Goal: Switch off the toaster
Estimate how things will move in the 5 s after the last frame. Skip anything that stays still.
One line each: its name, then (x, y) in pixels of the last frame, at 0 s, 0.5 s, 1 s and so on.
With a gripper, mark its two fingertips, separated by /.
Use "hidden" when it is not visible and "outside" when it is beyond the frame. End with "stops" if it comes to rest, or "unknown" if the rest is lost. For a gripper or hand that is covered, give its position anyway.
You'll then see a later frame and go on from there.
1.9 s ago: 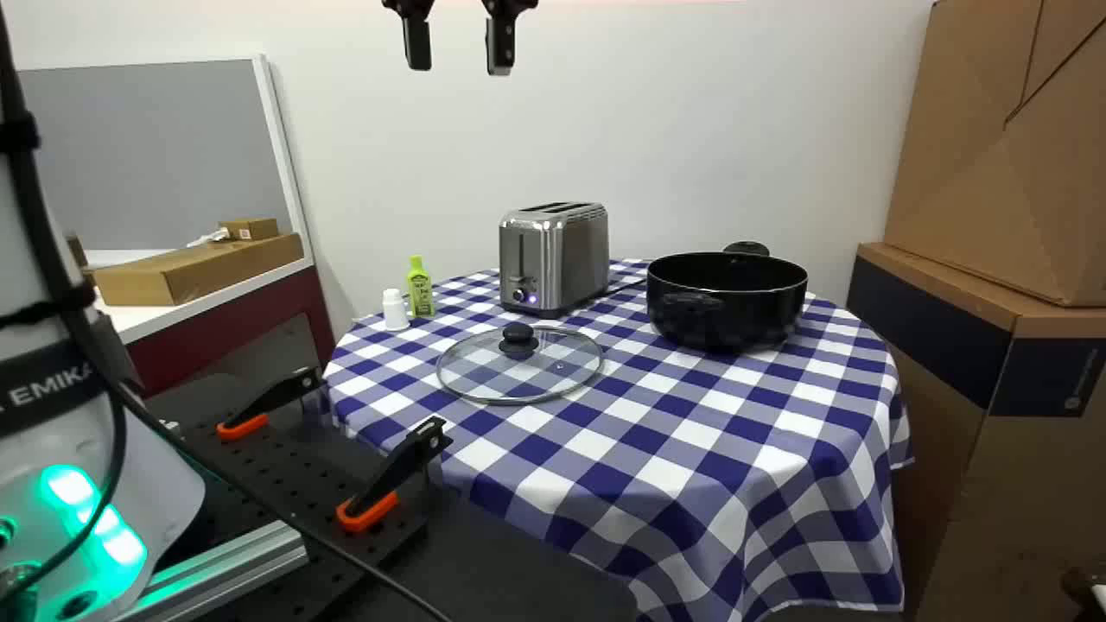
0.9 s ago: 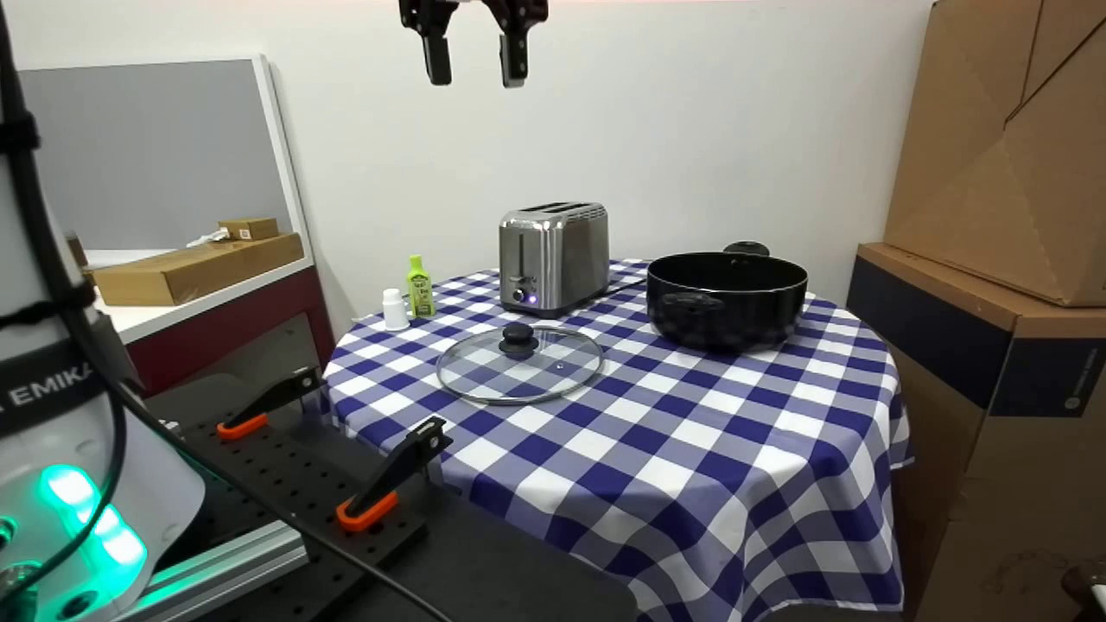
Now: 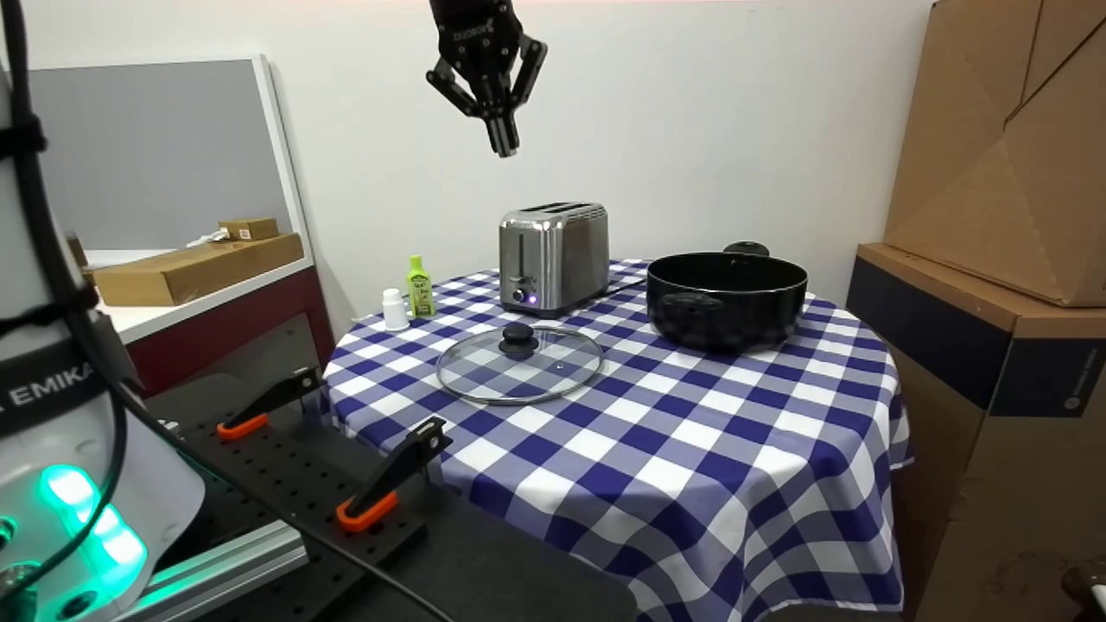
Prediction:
gripper: (513, 156)/(512, 156) (516, 191)/(516, 191) (512, 218)/(512, 218) (545, 234)/(544, 235) (538, 253)/(538, 253) (532, 257)/(531, 257) (520, 276)/(519, 277) (523, 294)/(523, 295) (532, 309)/(532, 310) stops

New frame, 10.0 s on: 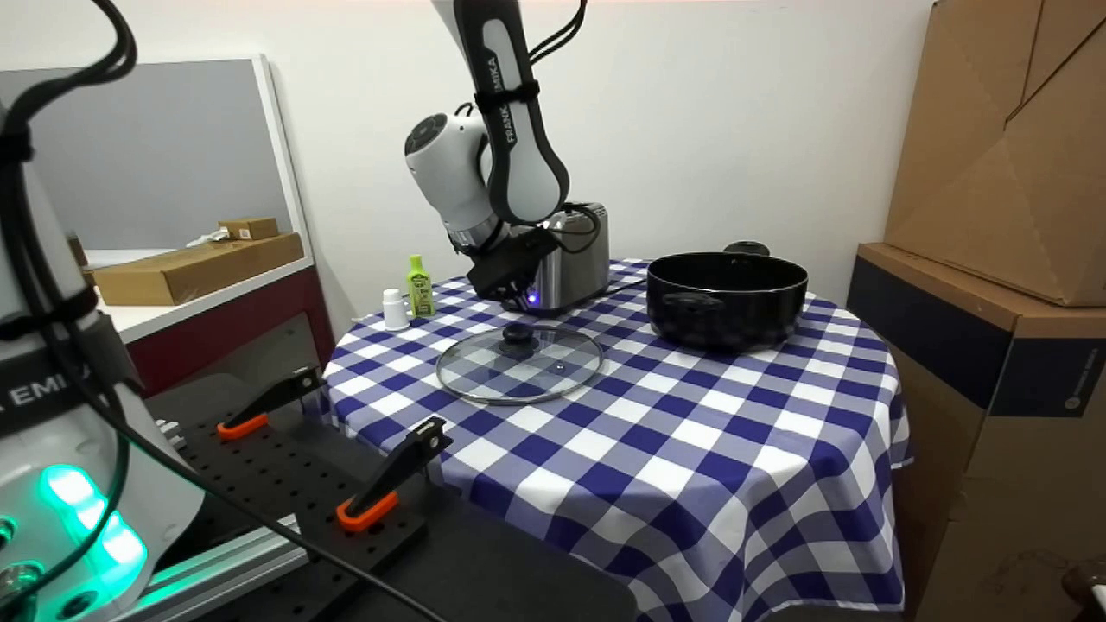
gripper: (525, 306)/(524, 307) (525, 305)/(525, 305) (525, 302)/(525, 302) (525, 303)/(525, 303) (520, 300)/(520, 301) (521, 302)/(521, 303) (527, 300)/(527, 301) (523, 304)/(523, 304) (541, 301)/(540, 301) (520, 325)/(519, 325) (487, 340)/(475, 335)

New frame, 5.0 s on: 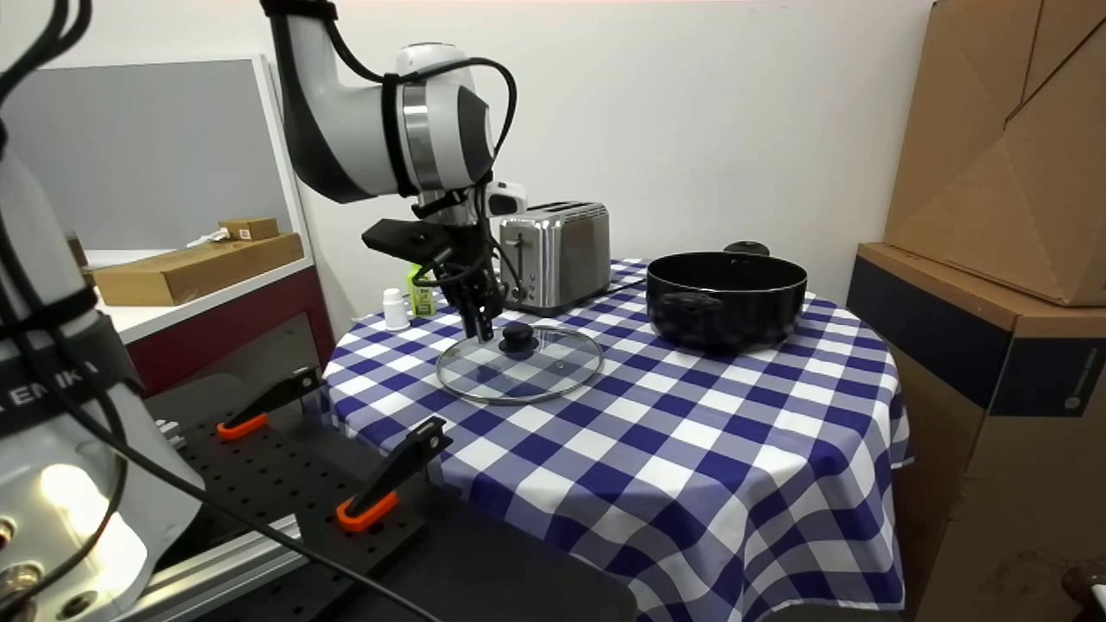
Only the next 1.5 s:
gripper: (487, 340)/(475, 335) (496, 294)/(468, 277) (536, 206)/(494, 198) (558, 122)/(508, 127)

